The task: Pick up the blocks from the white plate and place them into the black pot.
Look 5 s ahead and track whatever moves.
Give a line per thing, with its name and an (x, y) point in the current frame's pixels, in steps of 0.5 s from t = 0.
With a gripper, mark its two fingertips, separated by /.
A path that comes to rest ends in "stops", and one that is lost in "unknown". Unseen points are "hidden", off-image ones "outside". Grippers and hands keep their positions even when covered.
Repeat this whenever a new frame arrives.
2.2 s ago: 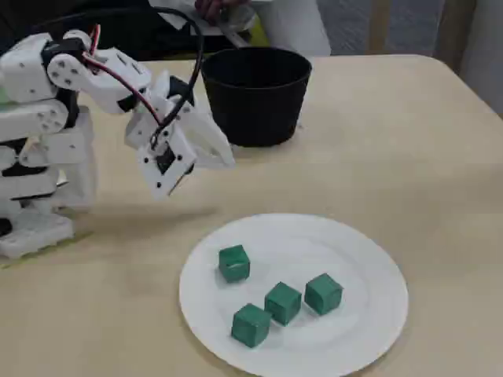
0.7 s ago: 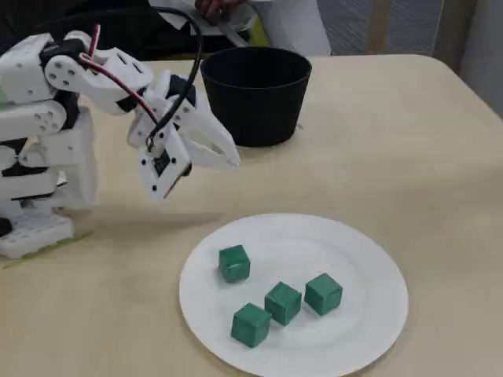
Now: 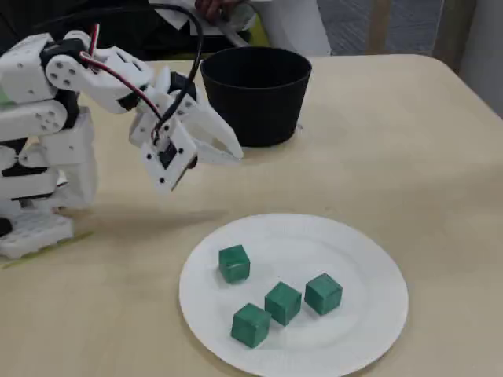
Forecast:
green cube: (283, 303) (283, 303) (283, 303) (283, 303) (283, 303) (283, 303) (285, 306) (318, 202) (364, 55) hidden hidden
gripper: (237, 165)/(238, 165) (231, 157)/(231, 157) (223, 168)/(223, 168) (205, 244)/(205, 244) (221, 267)/(274, 295) (263, 296)/(311, 316) (277, 309)/(309, 321) (328, 257)/(347, 257) (330, 4)/outside (272, 31)/(280, 18) (270, 61)/(279, 50)

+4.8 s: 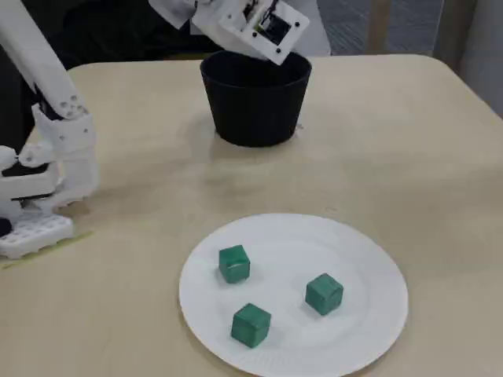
green cube: (324, 294) (324, 294) (324, 294) (324, 294) (324, 294) (324, 294) (324, 294) (333, 286) (368, 256) hidden hidden
gripper: (273, 53)/(282, 41) (257, 66)/(274, 46) (287, 48)/(287, 47) (309, 184)/(309, 184) (310, 241)/(310, 241) (272, 248)/(320, 281) (283, 264)/(334, 298) (299, 287)/(329, 306) (390, 230)/(411, 229) outside (262, 34)/(269, 21)

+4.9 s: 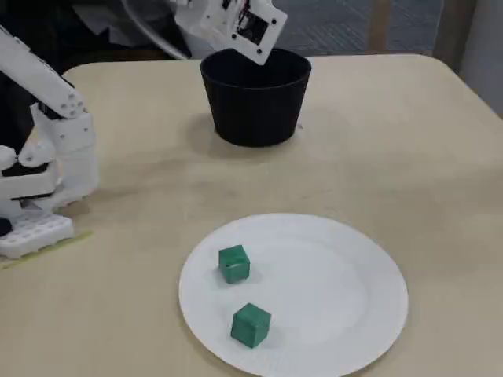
green cube: (251, 325) (251, 325) (251, 325) (251, 325) (251, 325) (251, 325) (251, 325) (251, 325) (296, 280) (335, 55) (269, 25)
gripper: (265, 27)/(272, 14) (262, 47)/(277, 16) (270, 71)/(270, 71) (245, 174)/(245, 174) (234, 263)/(234, 263) (228, 299)/(276, 314) (232, 306)/(294, 328) (227, 315)/(276, 339) (282, 298)/(300, 301) (337, 44)/(349, 30) (267, 34)/(276, 23)

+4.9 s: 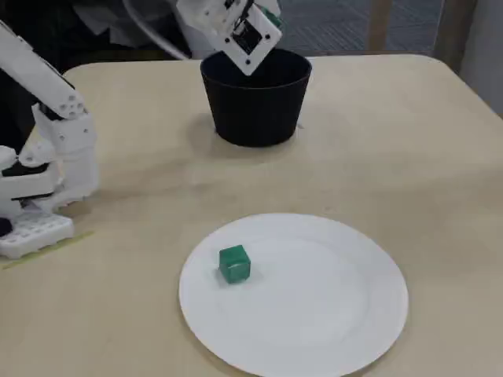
green cube: (269, 22) (268, 38) hidden hidden hidden hidden hidden hidden hidden hidden hidden
green cube: (234, 264) (234, 264) (234, 264) (234, 264) (234, 264) (234, 264) (234, 264) (234, 264) (236, 262) (316, 146) (375, 60)
gripper: (269, 29)/(279, 17) (267, 47)/(276, 35) (262, 58)/(264, 57) (270, 110)/(270, 110) (215, 197)/(215, 197) (192, 239)/(194, 259) (213, 243)/(237, 281) (205, 242)/(230, 281) (214, 253)/(224, 270) (308, 243)/(324, 246) (333, 10)/outside

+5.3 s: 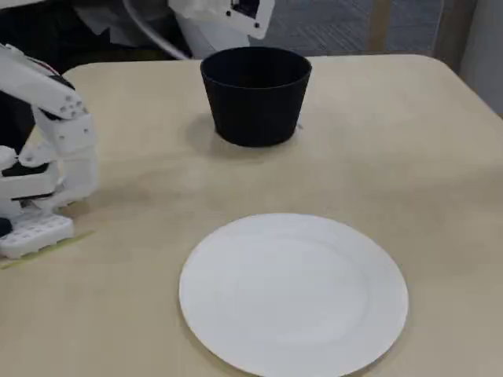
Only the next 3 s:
gripper: outside (254, 40)/(259, 26) (258, 44)/(265, 23) (281, 89)/(281, 89) (245, 154)/(245, 154) (244, 158)/(244, 158) (244, 158)/(244, 158)

